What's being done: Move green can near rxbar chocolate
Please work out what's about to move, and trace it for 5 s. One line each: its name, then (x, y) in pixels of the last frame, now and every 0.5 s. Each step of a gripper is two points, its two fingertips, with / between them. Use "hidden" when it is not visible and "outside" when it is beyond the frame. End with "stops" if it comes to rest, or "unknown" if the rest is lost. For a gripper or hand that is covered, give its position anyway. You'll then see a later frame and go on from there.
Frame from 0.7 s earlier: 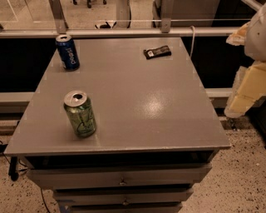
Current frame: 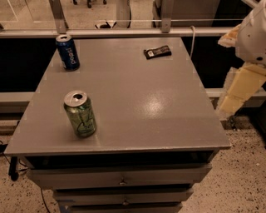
green soda can: (80, 114) (80, 114) (80, 114) (80, 114) (80, 114) (82, 114) (86, 112) (90, 111) (113, 97) (135, 84) (138, 82)
robot gripper with yellow fingers: (221, 114)/(220, 42) (180, 116)/(186, 50) (140, 117)/(151, 57) (105, 125)/(120, 67) (85, 134)/(103, 77) (77, 136)/(94, 84) (80, 128)/(94, 88) (82, 120)/(94, 92) (105, 104)/(116, 80) (128, 90)/(140, 67) (130, 89)/(143, 65)

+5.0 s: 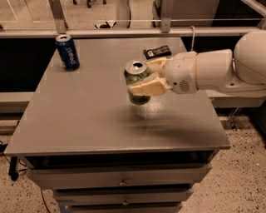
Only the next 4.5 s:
green soda can: (138, 82) (153, 72) (164, 63) (172, 55) (180, 47) (183, 45) stops
robot gripper with yellow fingers: (130, 89)/(143, 65) (145, 77)/(158, 58) (156, 67)/(169, 51) (165, 58)/(178, 44) (173, 49)/(186, 37) (176, 47)/(188, 35) (176, 47)/(188, 35) (173, 51)/(191, 36) (171, 59)/(197, 39) (176, 64)/(206, 42)

